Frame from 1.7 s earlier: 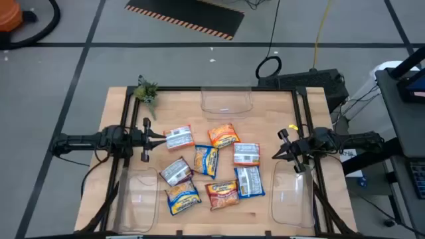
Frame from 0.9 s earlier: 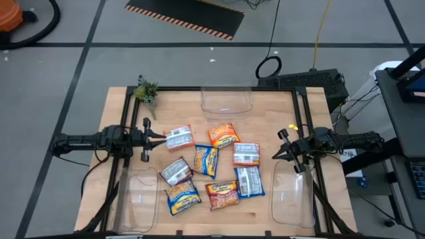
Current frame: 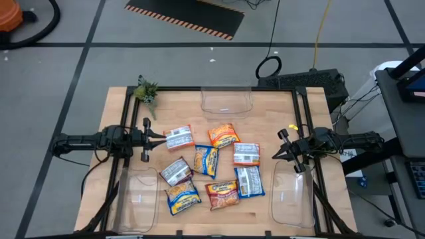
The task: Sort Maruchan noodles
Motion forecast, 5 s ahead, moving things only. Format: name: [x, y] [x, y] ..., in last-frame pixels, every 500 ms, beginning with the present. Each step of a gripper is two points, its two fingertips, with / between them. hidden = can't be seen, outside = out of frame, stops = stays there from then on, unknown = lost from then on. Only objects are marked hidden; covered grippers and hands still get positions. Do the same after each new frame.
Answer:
robot's right gripper: [271, 159]/[271, 159] [271, 159]/[271, 159] [268, 154]/[268, 154] [267, 148]/[267, 148] [266, 142]/[266, 142] [268, 140]/[268, 140] [266, 132]/[266, 132] [258, 123]/[258, 123] [256, 124]/[256, 124] [259, 134]/[259, 134] [260, 142]/[264, 141]

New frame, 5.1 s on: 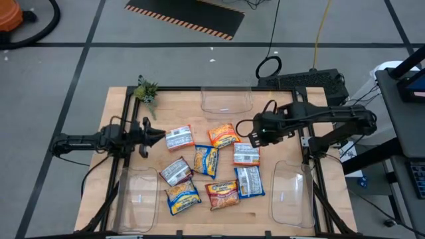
orange noodle packet with white label: [246, 154] [246, 154] [246, 154] [246, 154] [246, 154] [246, 154] [244, 154] [243, 155] [243, 155] [241, 154] [236, 152]
robot's left gripper: [166, 132]/[166, 135] [161, 124]/[162, 127] [171, 118]/[171, 121] [181, 122]/[181, 125] [192, 126]/[192, 128] [196, 129]/[196, 132] [196, 129]/[196, 132] [195, 129]/[196, 132] [194, 130]/[195, 133] [196, 130]/[197, 133] [207, 133]/[208, 135]
robot's right gripper: [260, 144]/[265, 142] [257, 146]/[265, 144] [255, 148]/[263, 145] [252, 150]/[259, 147] [250, 150]/[257, 148] [253, 150]/[259, 147] [251, 151]/[256, 151] [251, 152]/[257, 151] [252, 152]/[254, 152] [249, 149]/[249, 149] [244, 146]/[244, 146]

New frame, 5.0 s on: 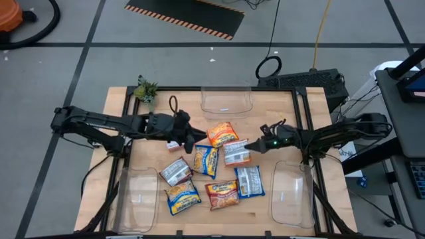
orange noodle packet with white label: [236, 152] [236, 149] [237, 147] [239, 147] [240, 146] [243, 147] [245, 150] [245, 147] [244, 143] [243, 142] [244, 136]
robot's left gripper: [207, 133]/[208, 135] [205, 125]/[210, 131] [208, 123]/[211, 129] [209, 122]/[212, 127] [210, 121]/[213, 125] [218, 124]/[220, 133] [231, 132]/[233, 142] [235, 139]/[235, 149] [234, 140]/[235, 147] [234, 141]/[235, 145] [235, 134]/[236, 139]
robot's right gripper: [244, 146]/[244, 146] [242, 142]/[242, 142] [243, 138]/[243, 138] [245, 142]/[245, 142] [247, 139]/[247, 139] [248, 140]/[248, 140] [251, 143]/[251, 143] [250, 141]/[250, 141] [249, 137]/[249, 137] [249, 135]/[249, 135] [247, 130]/[248, 126]

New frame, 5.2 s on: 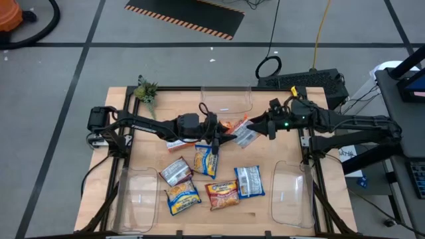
orange noodle packet with white label: [244, 132] [245, 117] [245, 114] [246, 114] [246, 116] [247, 125] [246, 129] [246, 130] [245, 131] [245, 131] [258, 143]
robot's left gripper: [237, 131]/[237, 136] [236, 120]/[237, 124] [236, 118]/[237, 122] [237, 116]/[238, 121] [238, 119]/[239, 124] [239, 126]/[240, 131] [239, 129]/[240, 135] [239, 132]/[240, 137] [239, 133]/[240, 138] [238, 131]/[240, 140] [232, 120]/[236, 131]
robot's right gripper: [247, 125]/[248, 121] [264, 94]/[264, 89] [265, 103]/[265, 97] [261, 112]/[260, 105] [252, 114]/[250, 108] [258, 123]/[257, 117] [253, 134]/[252, 125] [249, 140]/[248, 129] [249, 138]/[248, 132] [249, 136]/[248, 132] [256, 137]/[255, 133]

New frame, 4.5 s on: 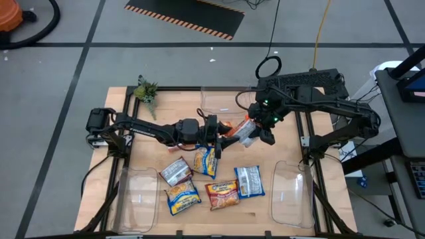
orange noodle packet with white label: [245, 131] [258, 143] [271, 155] [284, 167] [297, 169] [297, 171] [296, 172] stops
robot's left gripper: [238, 131]/[240, 140] [232, 120]/[236, 131] [224, 117]/[229, 127] [226, 130]/[229, 141] [226, 140]/[226, 151] [214, 136]/[214, 149] [213, 131]/[215, 143] [212, 136]/[214, 147] [209, 137]/[212, 147] [201, 147]/[206, 156] [198, 156]/[200, 166]
robot's right gripper: [249, 136]/[248, 132] [256, 137]/[255, 133] [271, 152]/[270, 148] [293, 171]/[293, 166] [300, 178]/[301, 172] [302, 177]/[302, 171] [297, 174]/[298, 168] [295, 174]/[296, 165] [295, 168]/[297, 158] [269, 157]/[272, 149] [252, 172]/[255, 164]

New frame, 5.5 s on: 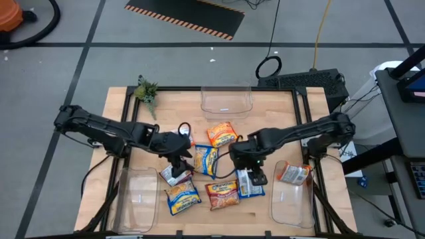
blue noodle packet with white label: [249, 181] [249, 181] [249, 181] [249, 182] [248, 177] [247, 166] [241, 156] [233, 147] [224, 137] [223, 135] [224, 134]
robot's left gripper: [192, 157]/[194, 168] [190, 156]/[193, 167] [189, 156]/[194, 166] [189, 156]/[194, 165] [191, 156]/[196, 165] [202, 148]/[207, 156] [209, 135]/[214, 142] [210, 135]/[215, 142] [211, 130]/[216, 141] [212, 125]/[214, 137] [218, 130]/[221, 143]
robot's right gripper: [251, 179]/[248, 170] [260, 173]/[255, 166] [262, 170]/[257, 164] [257, 170]/[253, 165] [253, 167]/[253, 167] [251, 158]/[251, 158] [240, 146]/[240, 146] [230, 136]/[230, 136] [228, 128]/[228, 128] stops

